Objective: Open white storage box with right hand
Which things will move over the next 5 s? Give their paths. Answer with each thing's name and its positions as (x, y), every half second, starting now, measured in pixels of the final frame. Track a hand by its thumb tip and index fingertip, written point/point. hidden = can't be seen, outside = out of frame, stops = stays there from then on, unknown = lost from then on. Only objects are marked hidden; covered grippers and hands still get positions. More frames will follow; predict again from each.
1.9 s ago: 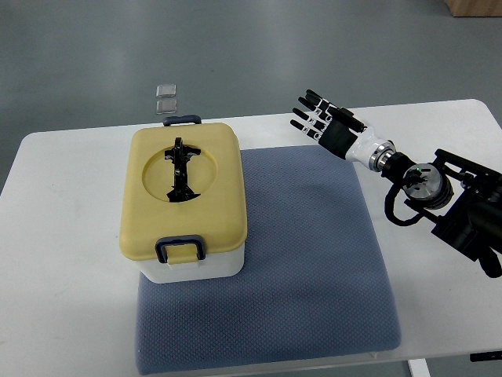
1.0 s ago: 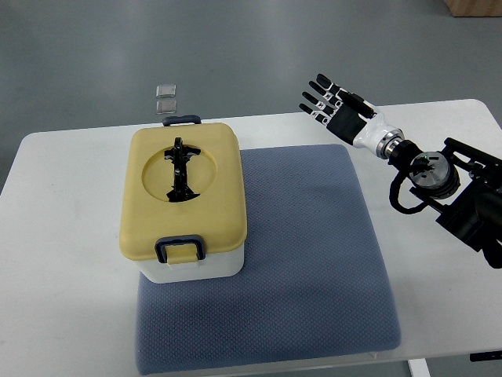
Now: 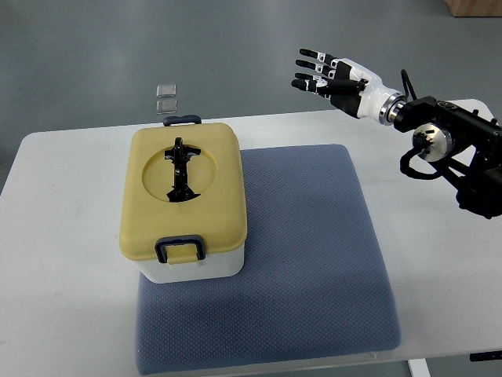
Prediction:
yellow lid with black handle: (184, 191) (184, 191) (184, 191) (184, 191) (184, 191) (184, 191) (184, 191) (184, 191) (184, 191) (182, 190) (174, 185)
black and white robot hand: (309, 86)/(300, 51) (288, 82)/(273, 14) (249, 99)/(188, 36) (216, 141)/(137, 113) (196, 166)/(115, 152) (202, 169)/(124, 155) (207, 172)/(131, 158) (205, 174)/(131, 160) (202, 171)/(146, 162) (195, 165)/(156, 161) (178, 148)/(150, 147)

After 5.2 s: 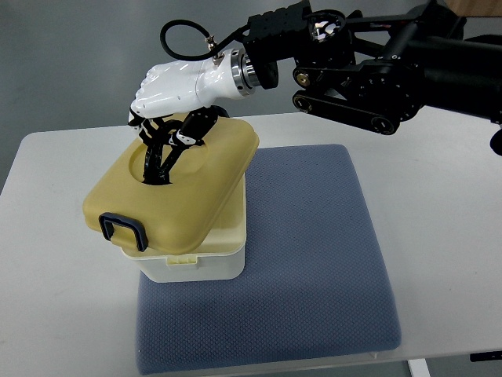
yellow lid with black handle: (171, 183) (267, 104) (364, 81) (427, 109) (401, 135) (364, 163) (332, 186) (321, 196) stops
black and white robot hand: (171, 141)/(147, 141) (263, 60)/(240, 57) (390, 49)/(371, 43) (434, 79)/(418, 71) (419, 114)/(403, 100) (373, 140)/(358, 129) (337, 162)/(307, 140) (328, 171)/(273, 132) (339, 117)/(295, 76) (356, 57)/(333, 17) (373, 62)/(356, 40)

